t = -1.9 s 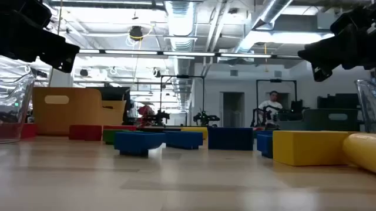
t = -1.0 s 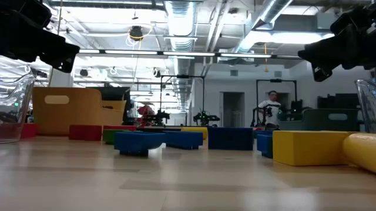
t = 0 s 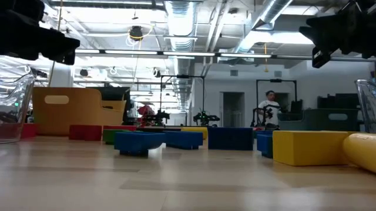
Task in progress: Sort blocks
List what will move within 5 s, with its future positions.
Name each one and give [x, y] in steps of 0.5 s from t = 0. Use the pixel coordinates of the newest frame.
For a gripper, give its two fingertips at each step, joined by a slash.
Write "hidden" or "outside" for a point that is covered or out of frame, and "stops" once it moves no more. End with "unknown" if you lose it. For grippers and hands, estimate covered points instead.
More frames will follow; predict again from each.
dark blue rectangular block: [230, 138] [230, 138] [230, 138] [230, 138] [230, 138] [230, 138] [230, 138] [230, 138] [230, 138] [232, 125] [237, 70]
robot's left gripper: [78, 45]/[65, 40] [78, 46]/[65, 39] [94, 49]/[88, 43] [95, 56]/[91, 51] [96, 59]/[91, 52] [94, 58]/[90, 52] [94, 61]/[92, 55] [94, 61]/[91, 56] [94, 61]/[91, 56] [94, 62]/[91, 57] [92, 67]/[90, 63]
robot's right gripper: [306, 22]/[299, 30] [300, 28]/[295, 36] [277, 29]/[275, 36] [238, 36]/[238, 41] [227, 44]/[226, 54] [227, 41]/[223, 51] [222, 100]/[218, 104] [233, 138]/[226, 137] [242, 148]/[239, 146] [239, 135]/[237, 134] [247, 79]/[246, 78]

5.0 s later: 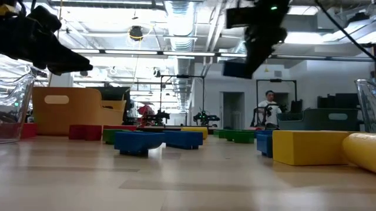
dark blue rectangular block: [237, 70] [292, 80] [301, 98] hidden hidden hidden hidden hidden hidden hidden hidden
small blue block: [264, 134] [264, 134] [264, 134] [264, 134] [264, 134] [264, 134] [264, 134] [266, 134] [270, 129] [287, 105] hidden
clear plastic container: [368, 110] [365, 110] [362, 109] stops
robot's left gripper: [92, 67]/[90, 63] [93, 65]/[91, 60] [93, 61]/[91, 57] [92, 63]/[91, 58] [102, 56]/[101, 51] [115, 69]/[114, 66] [115, 68]/[112, 67] [112, 74]/[110, 74] [112, 75]/[109, 75] [114, 70]/[112, 70] [115, 69]/[113, 69]
robot's right gripper: [247, 79]/[246, 78] [298, 86]/[301, 84] [308, 103]/[311, 101] [311, 107]/[315, 104] [279, 78]/[281, 77] [259, 102]/[256, 101] [266, 124]/[260, 122] [268, 135]/[263, 132] [272, 137]/[270, 137] [277, 93]/[276, 93] [306, 113]/[308, 112]

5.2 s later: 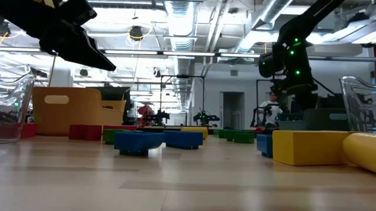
yellow curved block: [194, 133] [194, 133] [194, 133] [194, 133] [194, 133] [194, 133] [194, 133] [195, 133] [193, 133] [180, 133] [172, 133]
robot's left gripper: [116, 68]/[114, 68] [116, 68]/[114, 68] [115, 70]/[113, 69] [116, 77]/[113, 76] [138, 84]/[137, 85] [169, 99]/[169, 100] [190, 111]/[192, 113] [194, 111]/[197, 111] [196, 128]/[200, 130] [190, 113]/[192, 114] [141, 106]/[141, 105]
robot's right gripper: [310, 120]/[311, 119] [311, 119]/[313, 116] [279, 99]/[280, 97] [231, 72]/[232, 73] [214, 86]/[214, 85] [220, 75]/[222, 74] [223, 67]/[228, 67] [226, 65]/[230, 65] [226, 63]/[230, 63] [228, 64]/[232, 64] [232, 58]/[236, 59]

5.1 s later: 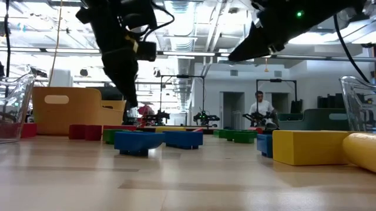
yellow curved block: [171, 133] [173, 133] [178, 133] [179, 133] [177, 133] [175, 133] stops
robot's left gripper: [135, 106]/[136, 106] [120, 129]/[123, 130] [121, 135]/[122, 137] [129, 120]/[129, 120] [101, 55]/[99, 51] outside outside outside outside [5, 70]/[9, 68] [30, 89]/[35, 88]
robot's right gripper: [229, 59]/[234, 61] [224, 63]/[229, 63] [224, 63]/[229, 63] [224, 63]/[229, 63] [229, 55]/[235, 57] [237, 25]/[245, 31] [234, 11]/[242, 20] [235, 10]/[242, 18] [234, 11]/[242, 19] [232, 5]/[240, 12] outside

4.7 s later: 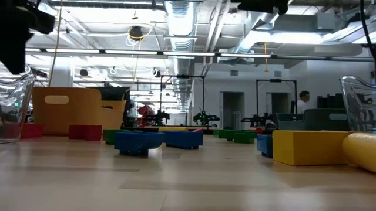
clear plastic container: [15, 108] [15, 108] [12, 108] [6, 107] [5, 107] stops
robot's left gripper: [17, 74]/[22, 73] [38, 94]/[43, 95] [31, 109]/[33, 112] [22, 110]/[19, 114] [19, 115]/[18, 119] [13, 114]/[10, 118] [6, 104]/[1, 107] outside [11, 94]/outside [16, 96]/[1, 101] [24, 85]/[28, 87]
robot's right gripper: outside/[239, 7] outside outside outside outside outside outside outside outside outside outside

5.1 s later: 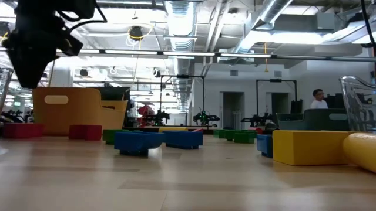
orange plastic bin: [79, 111] [79, 111] [79, 111] [78, 112] [76, 113] [92, 111] [92, 111] [92, 111] [91, 109] [98, 108] [109, 111]
robot's left gripper: [21, 87]/[28, 89] [16, 105]/[28, 107] [20, 107]/[31, 110] [16, 113]/[25, 121] [10, 114]/[19, 123] [30, 100]/[37, 107] [83, 78]/[89, 84] [96, 99]/[99, 104] [80, 102]/[78, 103] [69, 94]/[68, 94] [67, 99]/[66, 99]

